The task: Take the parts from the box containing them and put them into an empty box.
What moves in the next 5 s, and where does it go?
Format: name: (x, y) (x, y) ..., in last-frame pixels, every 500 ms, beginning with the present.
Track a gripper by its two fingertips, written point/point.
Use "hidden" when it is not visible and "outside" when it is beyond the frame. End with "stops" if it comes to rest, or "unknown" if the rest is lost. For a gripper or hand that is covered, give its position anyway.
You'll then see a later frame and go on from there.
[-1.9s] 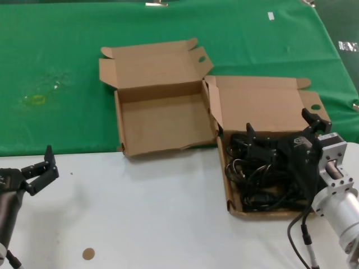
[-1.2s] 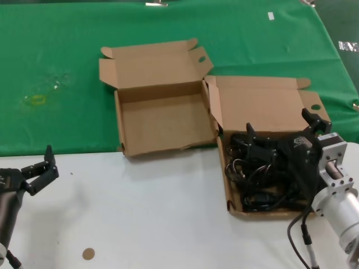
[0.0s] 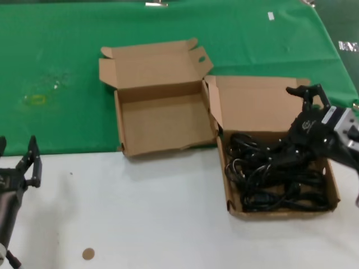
black bundled power cord: (268, 169) (268, 169) (268, 169) (268, 169) (268, 168) (268, 163) (258, 144) (215, 107) (195, 104) (175, 101) (168, 101)
robot's left gripper: (5, 142)/(36, 140) (15, 140)/(28, 139) (19, 139)/(24, 139) stops
robot's right gripper: (257, 140)/(289, 91) (275, 168)/(275, 109) (284, 189)/(269, 134) (281, 184)/(266, 136) (276, 178)/(266, 145) (273, 171)/(267, 154) (265, 147)/(263, 138) (207, 106)/(206, 97) (165, 95)/(164, 86) (166, 103)/(165, 94) (168, 103)/(167, 95)

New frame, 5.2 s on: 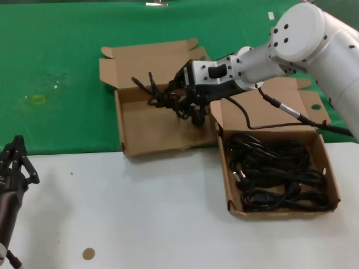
black bundled power cord: (169, 101) (162, 120) stops
robot's left gripper: (19, 139)/(24, 139) (19, 139)/(24, 139) (19, 139)/(24, 139) (16, 140)/(27, 139) (4, 143)/(37, 140) outside/(46, 143) outside/(50, 146) stops
robot's right gripper: (170, 103)/(169, 93) (174, 103)/(171, 82) (177, 105)/(173, 63) (165, 114)/(168, 63) (156, 118)/(173, 67) (165, 117)/(197, 73) (194, 118)/(237, 86) (236, 124)/(288, 106) (250, 127)/(304, 113) stops

